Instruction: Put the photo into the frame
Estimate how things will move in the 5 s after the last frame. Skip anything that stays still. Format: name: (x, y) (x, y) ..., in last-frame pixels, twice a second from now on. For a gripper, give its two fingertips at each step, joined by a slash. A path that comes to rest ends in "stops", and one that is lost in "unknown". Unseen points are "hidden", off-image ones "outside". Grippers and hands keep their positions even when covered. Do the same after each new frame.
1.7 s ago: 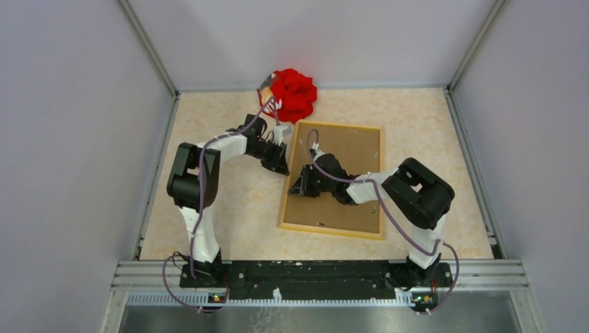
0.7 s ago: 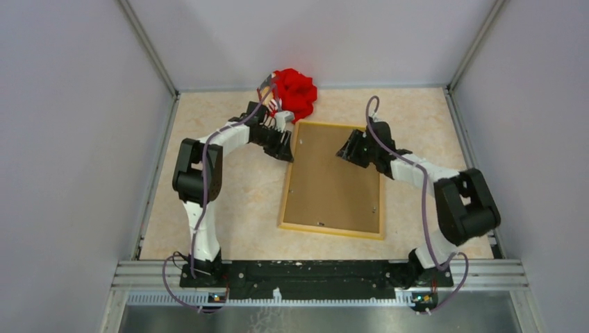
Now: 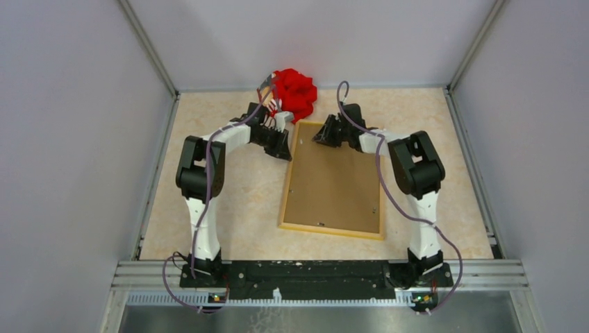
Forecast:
wooden picture frame: (336, 178) (336, 178) (336, 178) (336, 178) (336, 178) (336, 178) (336, 178) (336, 178) (329, 181) (322, 185) (316, 188)
robot's left gripper: (290, 158)/(292, 159) (290, 158)/(291, 159) (290, 158)/(291, 159) (290, 158)/(291, 159) (290, 158)/(291, 159) (289, 160)/(292, 161) (278, 158)/(285, 161) (277, 168)/(280, 169) (282, 176)/(283, 178) (283, 193)/(285, 195) (282, 202)/(284, 208)
robot's right gripper: (313, 140)/(316, 141) (300, 139)/(303, 140) (300, 141)/(302, 141) (297, 142)/(298, 143) (295, 141)/(296, 142) (294, 140)/(297, 142) (329, 114)/(346, 124) (373, 149)/(392, 164) (362, 150)/(379, 165) (351, 142)/(370, 155) (322, 143)/(340, 154)

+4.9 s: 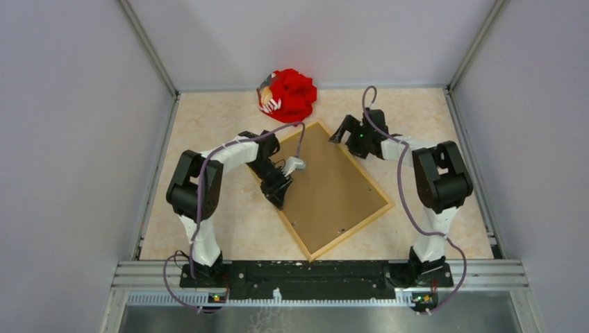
wooden picture frame: (317, 188) (310, 190) (303, 193) (298, 195) (298, 195) (298, 195) (301, 194) (319, 205) (322, 207) (316, 205) (304, 200)
robot's left gripper: (281, 205)/(282, 209) (263, 141)/(269, 148) (251, 145)/(259, 150) (242, 143)/(253, 148) (244, 139)/(256, 144) (248, 152)/(257, 155) (245, 160)/(249, 161) (254, 189)/(256, 191) (251, 176)/(255, 178) stops
robot's right gripper: (329, 141)/(347, 152) (323, 138)/(343, 147) (358, 180)/(377, 193) (359, 215)/(377, 230) (352, 217)/(371, 231) (345, 213)/(364, 227) (342, 197)/(362, 211) (348, 168)/(368, 181) (364, 166)/(385, 180) (370, 197)/(391, 212) (358, 183)/(375, 199)

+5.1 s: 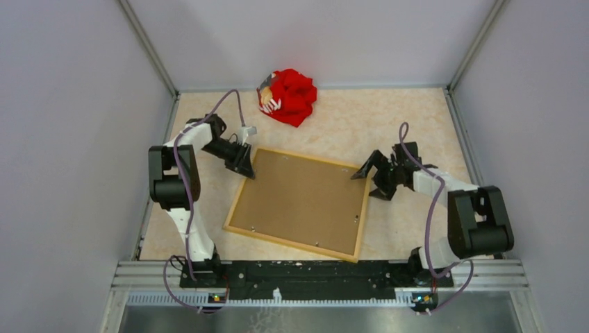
robot's left gripper: (252, 176)/(255, 177) (250, 177)/(252, 178) (236, 165)/(242, 167) (229, 168)/(233, 170) (231, 176)/(233, 177) (230, 176)/(234, 177) (229, 176)/(231, 177) (231, 180)/(233, 180) stops
robot's right gripper: (352, 178)/(369, 193) (340, 151)/(360, 164) (302, 161)/(321, 168) (291, 166)/(310, 172) (284, 169)/(303, 176) (278, 168)/(298, 175) (275, 166)/(294, 173) (269, 165)/(287, 172) (262, 163)/(280, 170) stops

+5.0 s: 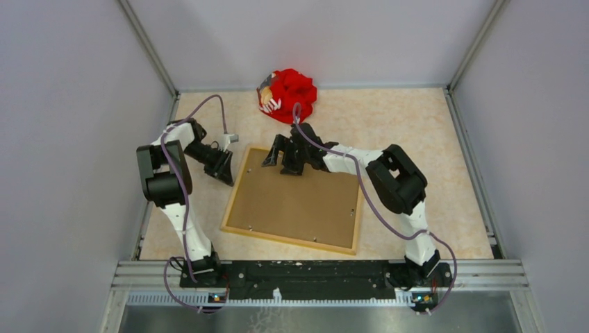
robot's right gripper: (262, 165)/(280, 172) (260, 163)/(277, 170) (248, 168)/(263, 174) (244, 166)/(254, 171) (242, 166)/(250, 171) (241, 166)/(248, 170) (239, 166)/(246, 170) (237, 166)/(244, 170) (234, 165)/(241, 168) (242, 168)/(249, 171) (241, 168)/(248, 171)

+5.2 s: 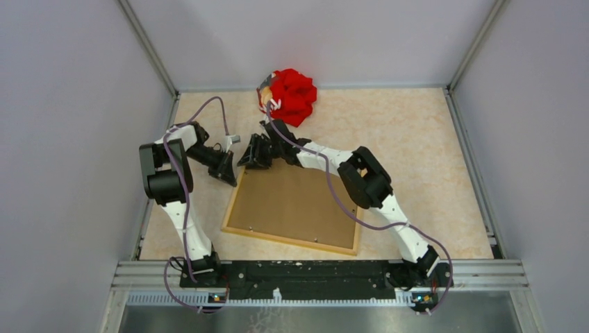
robot's left gripper: (236, 185)/(237, 185) (236, 185)/(237, 185) (232, 166)/(236, 167) (230, 182)/(233, 183) (230, 190)/(232, 192) (230, 194)/(231, 195) (227, 192)/(228, 194) (230, 194)/(231, 195) (235, 205)/(236, 208) (249, 203)/(249, 208) (241, 151)/(244, 154)
robot's right gripper: (238, 166)/(245, 168) (252, 166)/(260, 169) (276, 154)/(286, 157) (331, 159)/(353, 170) (342, 184)/(365, 195) (340, 183)/(361, 194) (350, 184)/(370, 197) (343, 183)/(362, 196) (341, 162)/(361, 174) (340, 147)/(361, 159) (340, 149)/(361, 160)

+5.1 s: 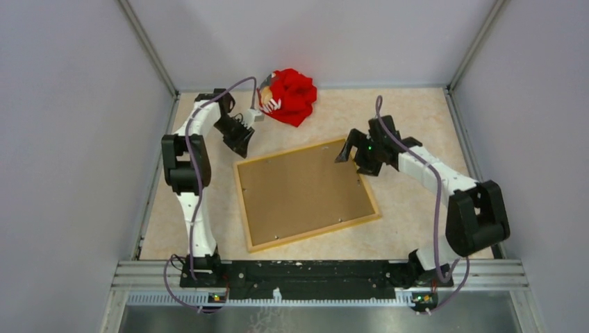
robot's left gripper: (243, 154)/(246, 157) (245, 160)/(247, 162) (246, 181)/(247, 183) (237, 155)/(240, 158) (225, 161)/(229, 163) (228, 162)/(231, 164) (230, 165)/(233, 166) (231, 167)/(233, 169) (232, 184)/(234, 186) (232, 154)/(237, 157) (248, 161)/(251, 163)
robot's right gripper: (337, 160)/(357, 171) (344, 218)/(362, 229) (345, 219)/(366, 230) (350, 198)/(369, 209) (290, 174)/(308, 175) (248, 178)/(263, 173) (240, 184)/(253, 179) (238, 191)/(252, 187) (259, 181)/(276, 180) (270, 176)/(287, 178) (268, 170)/(284, 175)

